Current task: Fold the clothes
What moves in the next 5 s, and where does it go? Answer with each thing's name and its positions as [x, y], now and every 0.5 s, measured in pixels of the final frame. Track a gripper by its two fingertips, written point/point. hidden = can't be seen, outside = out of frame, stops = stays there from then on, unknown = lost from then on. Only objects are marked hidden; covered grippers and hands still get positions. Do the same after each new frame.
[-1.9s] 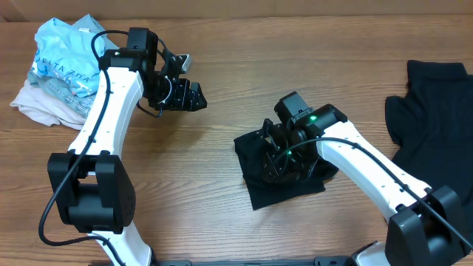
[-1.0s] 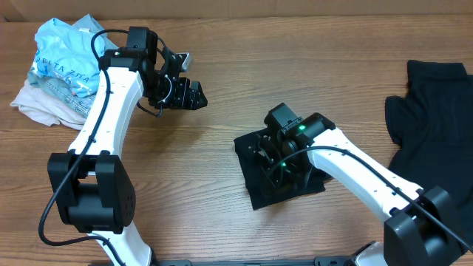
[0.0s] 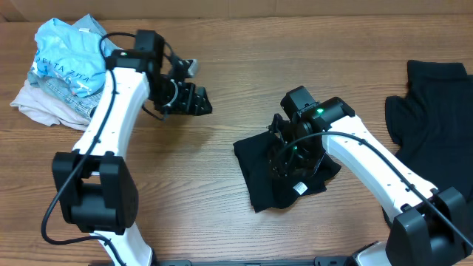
folded black garment with white tag: [282, 169] [282, 169] [282, 169] [283, 170] [271, 165] [262, 161] [262, 162] [258, 160] [252, 158] stops
robot's left gripper: [187, 109]/[209, 109] [212, 135]/[232, 139] [225, 143]/[239, 146] [233, 151]/[247, 154] [234, 153]/[234, 153] [217, 150]/[217, 150] [217, 150]/[218, 150] [202, 135]/[211, 134] [188, 150]/[214, 145] [214, 174]/[237, 161] [227, 162]/[229, 161]
robot's right gripper: [271, 178]/[286, 174] [267, 195]/[278, 194] [276, 208]/[276, 208] [282, 205]/[283, 205] [284, 188]/[298, 188] [305, 164]/[319, 167] [309, 165]/[310, 165] [313, 173]/[326, 177] [286, 147]/[287, 147] [269, 158]/[269, 159] [269, 161]/[269, 161]

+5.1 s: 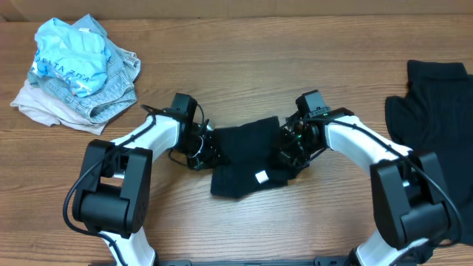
folded black garment with white tag: [251, 157] [188, 59] [109, 59] [60, 57] [60, 56] [63, 58] [65, 59] [61, 61] stops
robot's left gripper: [227, 164]/[227, 164] [182, 64]/[183, 63] [49, 44]/[54, 38] [65, 92]/[78, 66] [25, 72]/[47, 49] [58, 74]/[65, 68] [79, 75]/[93, 64] [40, 59]/[89, 55] [22, 91]/[90, 94] [23, 94]/[91, 98] [23, 94]/[91, 98]
robot's right gripper: [270, 162]/[270, 162] [279, 138]/[279, 138] [282, 143]/[282, 143] [283, 147]/[283, 147] [283, 147]/[283, 147] [283, 146]/[283, 147] [289, 144]/[290, 144] [303, 118]/[339, 106] [307, 123]/[344, 110] [329, 124]/[375, 104] [341, 163]/[386, 149]

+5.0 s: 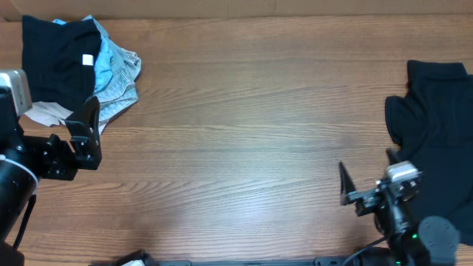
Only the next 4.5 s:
robot's left gripper: [23, 94]/[91, 98] [23, 94]/[91, 98] [23, 94]/[91, 98] [27, 94]/[95, 99] [37, 75]/[108, 88] [106, 132]/[157, 143] [129, 151]/[170, 157] [135, 154]/[174, 160] stops
robot's right gripper: [341, 163]/[386, 149] [319, 165]/[357, 147] stops

